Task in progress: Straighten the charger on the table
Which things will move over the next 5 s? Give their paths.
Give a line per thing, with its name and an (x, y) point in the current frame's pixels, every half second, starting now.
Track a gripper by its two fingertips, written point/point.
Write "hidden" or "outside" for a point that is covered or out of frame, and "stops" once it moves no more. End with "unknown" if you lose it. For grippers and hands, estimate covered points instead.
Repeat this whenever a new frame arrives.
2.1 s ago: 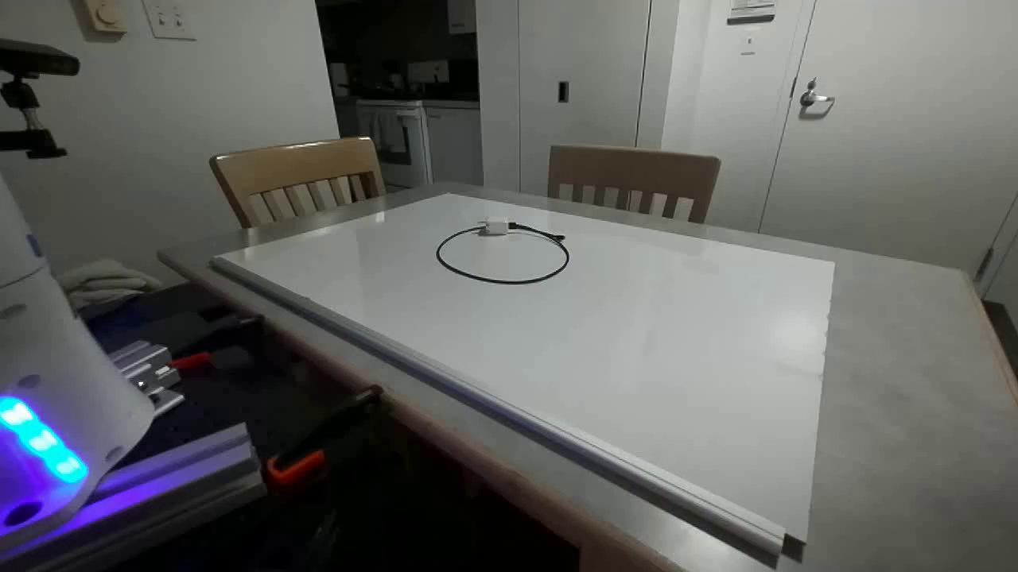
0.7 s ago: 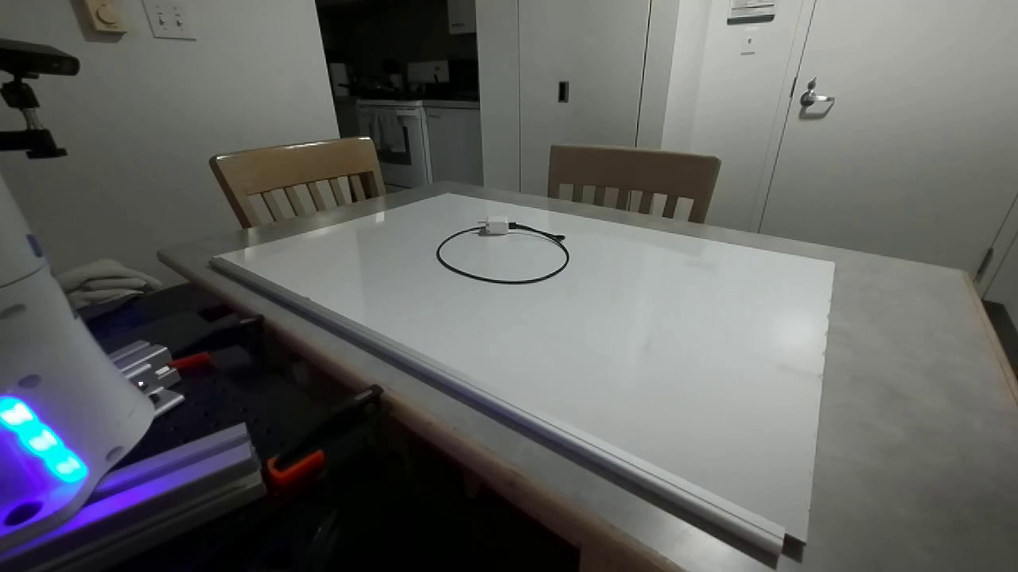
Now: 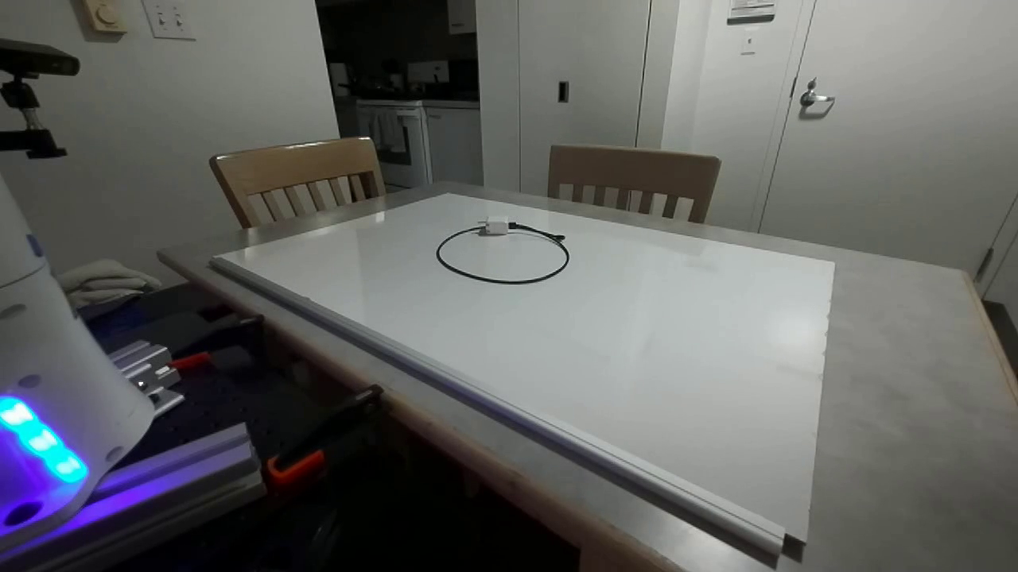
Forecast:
gripper: outside outside outside outside outside/(478, 13) (546, 56)/(490, 59) (559, 70)/(505, 71) (542, 73)/(493, 74) (527, 89)/(491, 90) (526, 95)/(493, 96) (514, 111)/(488, 111)

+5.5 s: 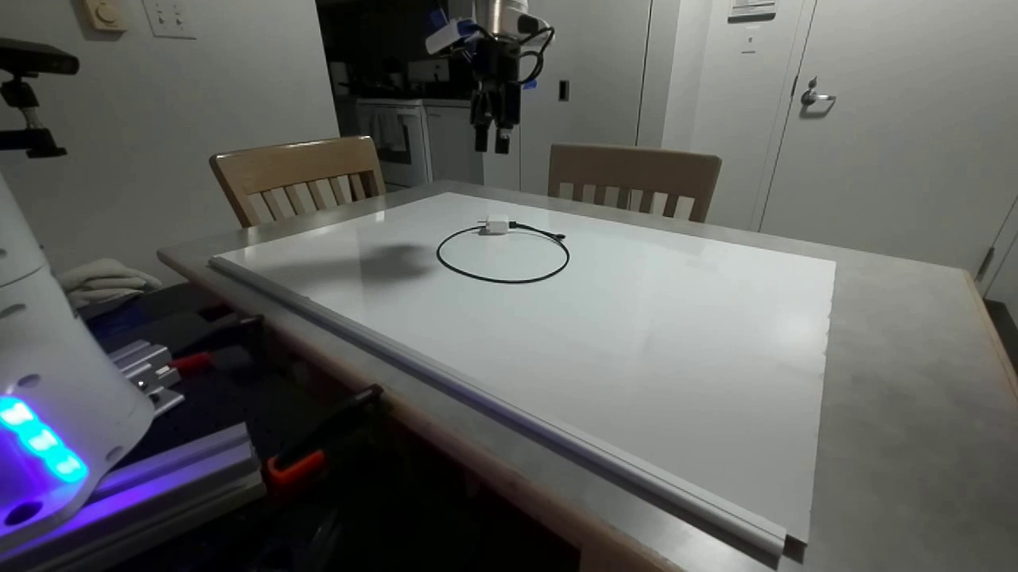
gripper: (503, 154)/(482, 152) (503, 156)/(483, 154) (492, 184)/(480, 181) (493, 200)/(484, 196) (504, 196)/(495, 193) (509, 193)/(500, 190) (509, 194)/(500, 191) (522, 203)/(512, 199) (515, 192)/(505, 184) (511, 192)/(502, 185) (501, 199)/(494, 192)

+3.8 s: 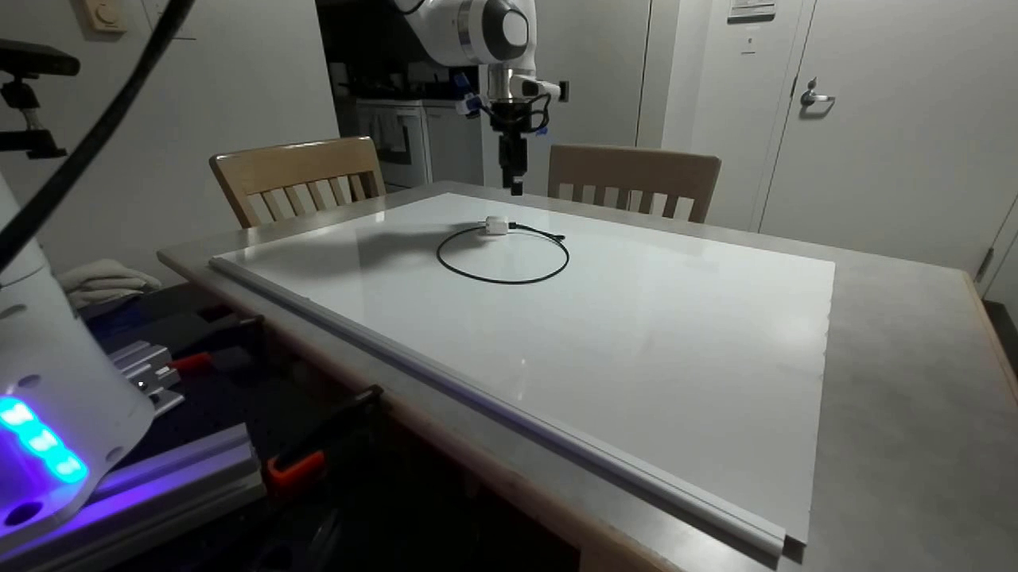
gripper: (518, 195)/(508, 188) (514, 192)/(505, 184) (505, 195)/(497, 188) (495, 207)/(490, 200) (499, 217)/(494, 211) (506, 222)/(502, 214) (495, 227)/(495, 219) (495, 231)/(495, 225) (498, 231)/(498, 227) (508, 231)/(507, 227) (510, 231)/(510, 227)

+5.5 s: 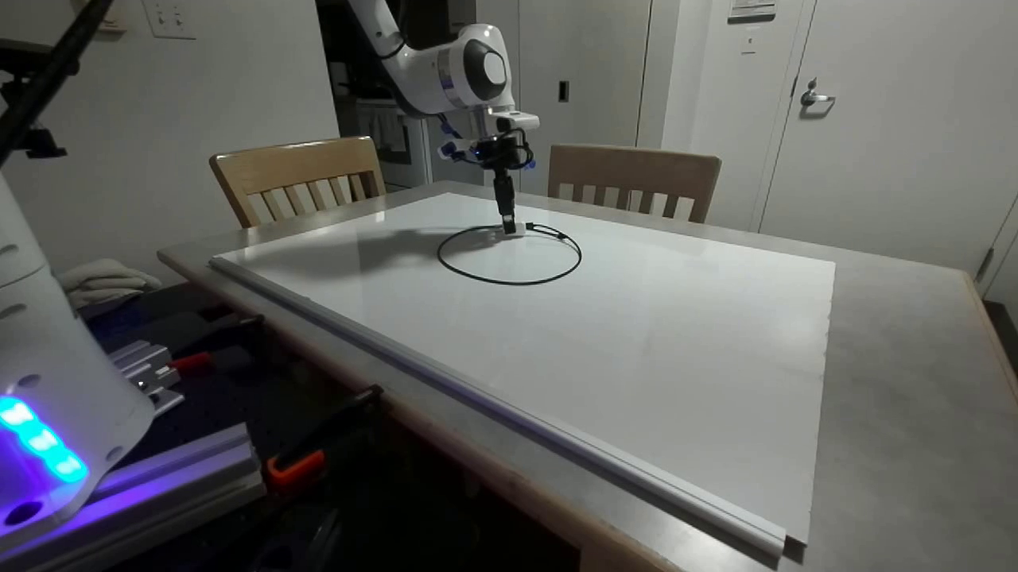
white charger with black cable: (512, 251) (520, 255) (519, 259) (515, 263) (514, 266) (519, 267) (525, 269) (532, 273) (537, 277) (541, 279) (545, 280)
gripper: (511, 232)/(511, 227) (530, 238)/(533, 234) (536, 243)/(545, 238) (543, 249)/(560, 245) (544, 251)/(562, 247) (544, 250)/(562, 246) (569, 257)/(590, 253) (594, 268)/(619, 265) (610, 277)/(641, 275) (611, 278)/(642, 277) (620, 282)/(653, 281)

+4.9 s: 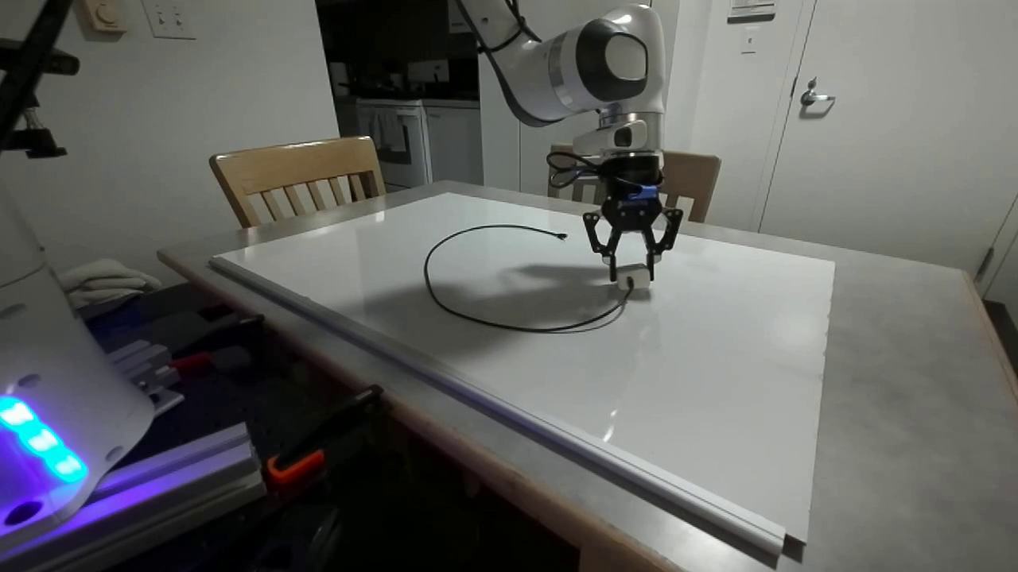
white charger with black cable: (542, 280) (562, 285) (574, 288) (578, 289) stops
gripper: (616, 280)/(647, 279) (656, 298)/(694, 298) (680, 308)/(720, 311) (695, 312)/(733, 318) (696, 313)/(733, 320) (692, 306)/(757, 316) (701, 287)/(776, 292) (669, 253)/(736, 258) (636, 244)/(697, 250) (636, 244)/(697, 250) (634, 238)/(694, 239)

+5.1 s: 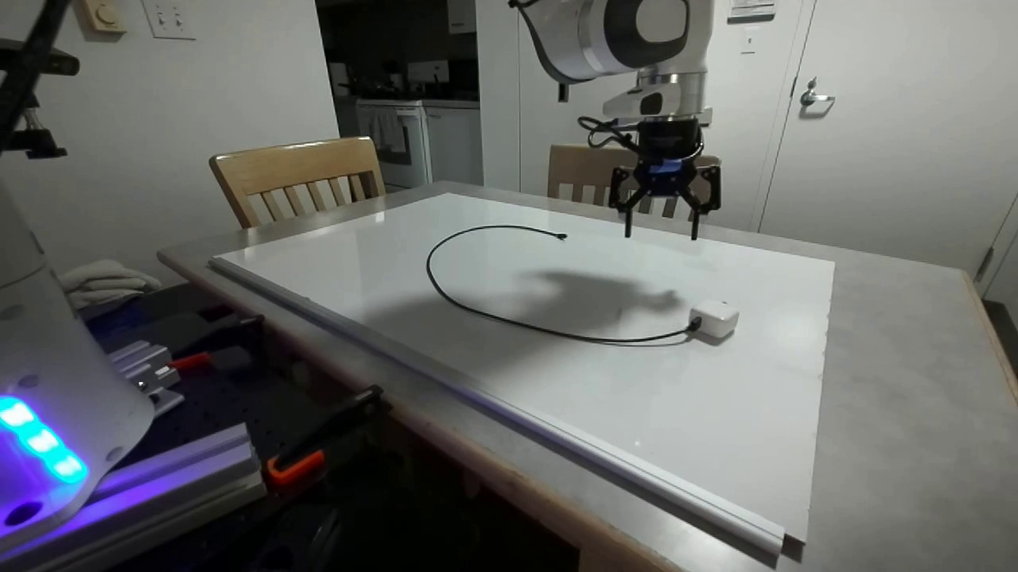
gripper: (632, 237)/(691, 238) (618, 230)/(672, 228) (603, 213)/(649, 209) (599, 211)/(644, 206) (572, 206)/(612, 200) (562, 205)/(597, 198) (569, 202)/(601, 192) (578, 197)/(605, 182) (567, 208)/(592, 195) (561, 217)/(582, 204) (551, 223)/(572, 212)

